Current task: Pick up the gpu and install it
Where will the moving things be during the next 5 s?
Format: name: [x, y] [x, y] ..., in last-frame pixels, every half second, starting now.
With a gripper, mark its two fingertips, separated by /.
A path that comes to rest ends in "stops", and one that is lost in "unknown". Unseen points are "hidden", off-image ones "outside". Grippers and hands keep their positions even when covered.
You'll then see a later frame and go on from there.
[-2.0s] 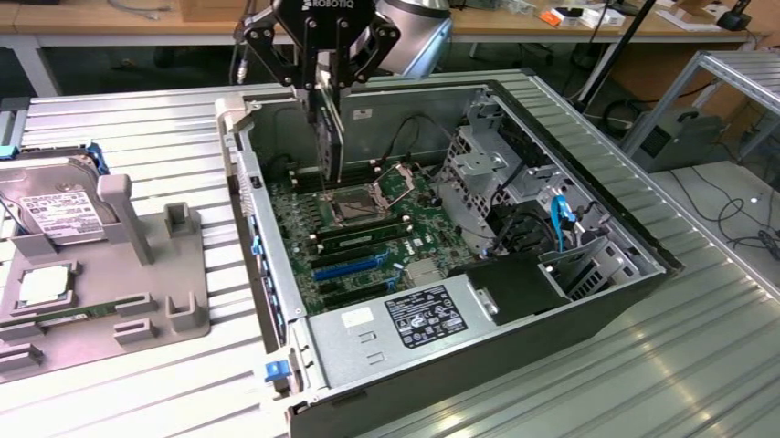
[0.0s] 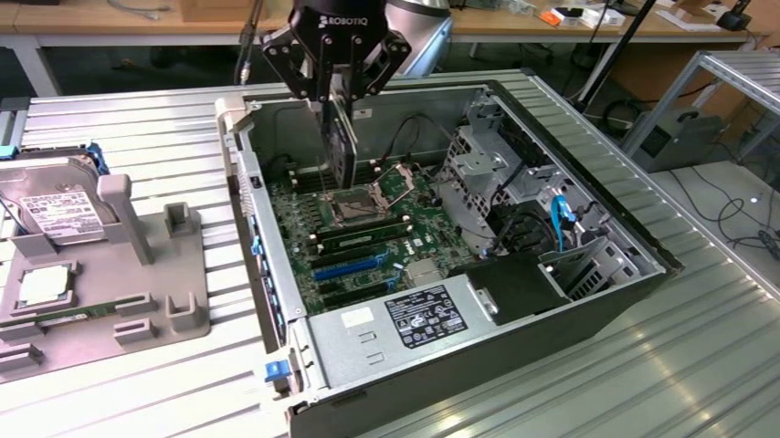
graphics card: [339, 136] [343, 138] [349, 140] [355, 143] [361, 144] [366, 146] [372, 147] [377, 148] [389, 149] [403, 150] [418, 151]
gripper: [341, 126]/[325, 127] [346, 129]/[331, 130] [352, 131]/[337, 132] [357, 133]/[342, 134] [363, 135]/[348, 136] [369, 137]/[354, 138] [375, 138]/[360, 140] [379, 139]/[364, 141] [386, 139]/[372, 141] [402, 139]/[389, 140] [416, 140]/[404, 141]

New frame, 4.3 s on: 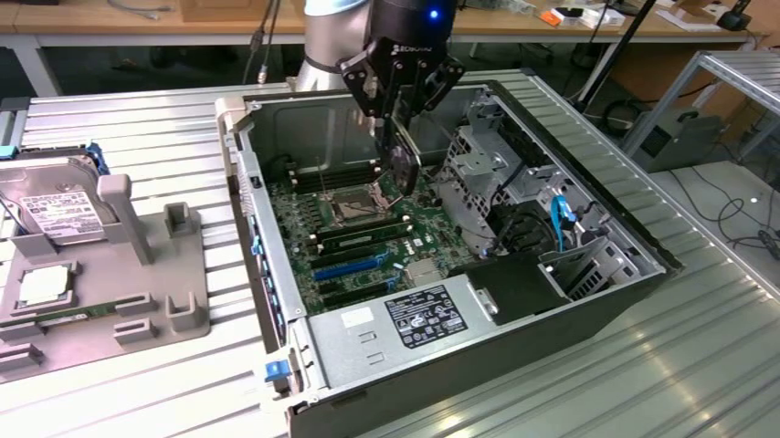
graphics card: [397, 150] [412, 150] [422, 151] [425, 151] [429, 151] [429, 150] [430, 150] [430, 150] [429, 147] stops
gripper: [395, 139]/[382, 140] [411, 139]/[398, 141] [425, 140]/[413, 142] [432, 141]/[420, 143] stops

